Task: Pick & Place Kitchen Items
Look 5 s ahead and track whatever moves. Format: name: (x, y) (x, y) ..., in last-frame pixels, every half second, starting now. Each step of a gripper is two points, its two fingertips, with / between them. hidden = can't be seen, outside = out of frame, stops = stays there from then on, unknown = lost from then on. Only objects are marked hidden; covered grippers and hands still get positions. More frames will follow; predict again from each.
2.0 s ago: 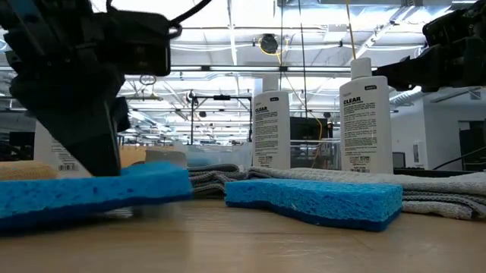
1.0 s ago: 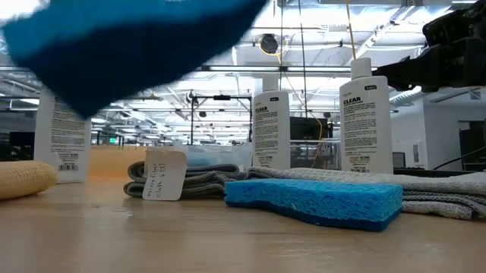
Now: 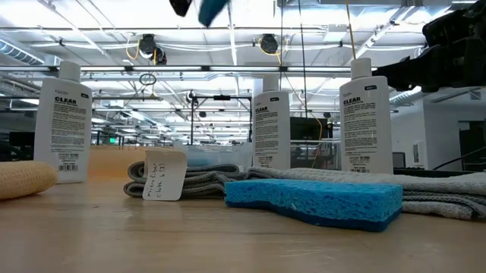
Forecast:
blue sponge: (216, 2) (223, 39) (218, 72) (212, 104) (209, 136) (206, 146) (199, 145) (192, 148) (190, 153) stops
robot's left gripper: outside (231, 37)/(231, 37) (212, 68)/(212, 67) (206, 101)/(206, 101) (204, 132)/(204, 132) (200, 144)/(200, 144) (192, 141)/(192, 141) (187, 145)/(188, 145) (184, 143)/(193, 143) (188, 110)/(200, 104) (206, 65)/(210, 51)

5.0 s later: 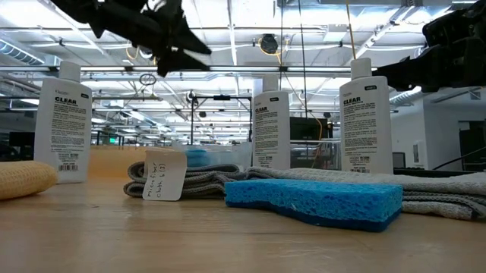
robot's left gripper: (206, 65)/(210, 51) (214, 37)/(212, 19) (215, 38)/(213, 21) (215, 38)/(213, 21) (215, 37)/(213, 19) (215, 30)/(212, 8) (210, 2)/outside outside outside outside outside

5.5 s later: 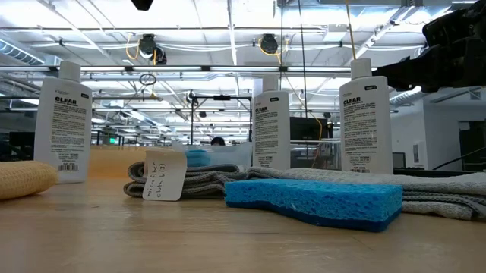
robot's left gripper: outside outside outside outside (243, 5)/outside outside outside outside (172, 8)/outside stops
robot's right gripper: (381, 82)/(373, 85) (381, 82)/(373, 85) (381, 83)/(373, 85) (381, 83)/(373, 85) (381, 83)/(373, 85) (381, 83)/(373, 85) (381, 82)/(373, 85) (374, 73)/(369, 73) (379, 41)/(370, 57) outside/(376, 11) outside

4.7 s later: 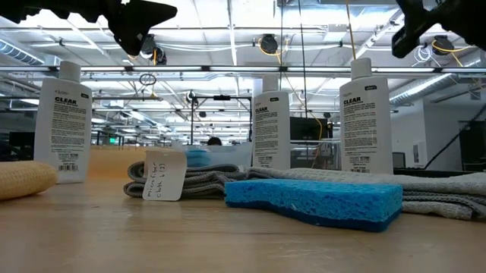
blue sponge: (314, 202) (314, 202) (314, 202) (314, 202) (314, 202) (314, 202) (312, 198) (305, 192) (296, 194) (289, 191) (283, 186)
white bottle: (365, 124) (365, 124) (367, 125) (379, 137) (405, 169) (409, 173) stops
robot's right gripper: outside outside (272, 17)/(262, 45) (307, 86)/(310, 89) (315, 80)/(306, 91) (313, 139)/(290, 147) (322, 198)/(302, 192) (298, 185)/(298, 185) (272, 93)/(271, 93) (294, 182)/(272, 178) (306, 225)/(301, 222)

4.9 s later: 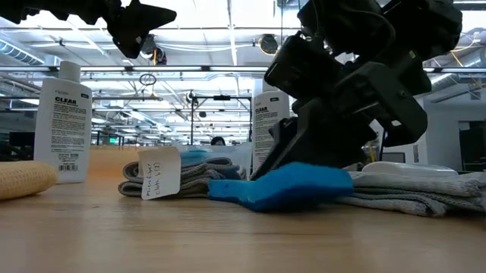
blue sponge: (283, 188) (284, 176) (298, 185) (311, 193) (298, 140) (284, 87) (275, 49) (276, 47) (267, 77) (241, 127) (238, 155)
light gray towel: (379, 191) (381, 190) (386, 190) (390, 190) stops
robot's left gripper: (174, 14)/outside (174, 13)/outside (174, 13)/outside (174, 12)/outside (174, 14)/outside (178, 0)/outside (211, 4)/outside (255, 53)/(264, 23) (256, 55)/(266, 29) (261, 44)/(266, 14) (250, 78)/(255, 54)
robot's right gripper: (302, 221)/(293, 216) (295, 200)/(295, 200) (274, 93)/(273, 94) (285, 178)/(272, 184) (285, 197)/(284, 197) (267, 84)/(267, 84) (277, 23)/(277, 23) (277, 21)/(277, 21) (275, 17)/(275, 17) (275, 17)/(275, 17) (274, 21)/(274, 21)

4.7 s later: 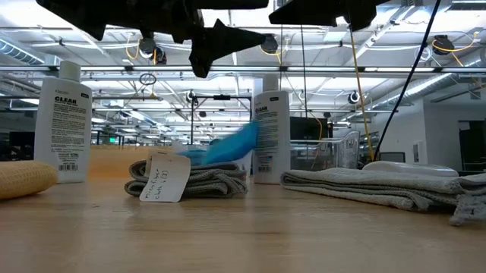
blue sponge: (231, 146) (243, 161) (243, 161) (242, 162) (243, 161) (243, 159) (238, 146) (216, 98) (207, 97) (221, 143) (226, 151)
robot's left gripper: (263, 37)/(264, 3) (236, 110)/(243, 94) (230, 117)/(237, 122) (252, 128)/(259, 147) (246, 144)/(254, 161) (245, 148)/(255, 163) (249, 151)/(251, 154) (219, 73)/(219, 74) (215, 91)/(215, 91) (226, 131)/(229, 132) (219, 92)/(233, 87)

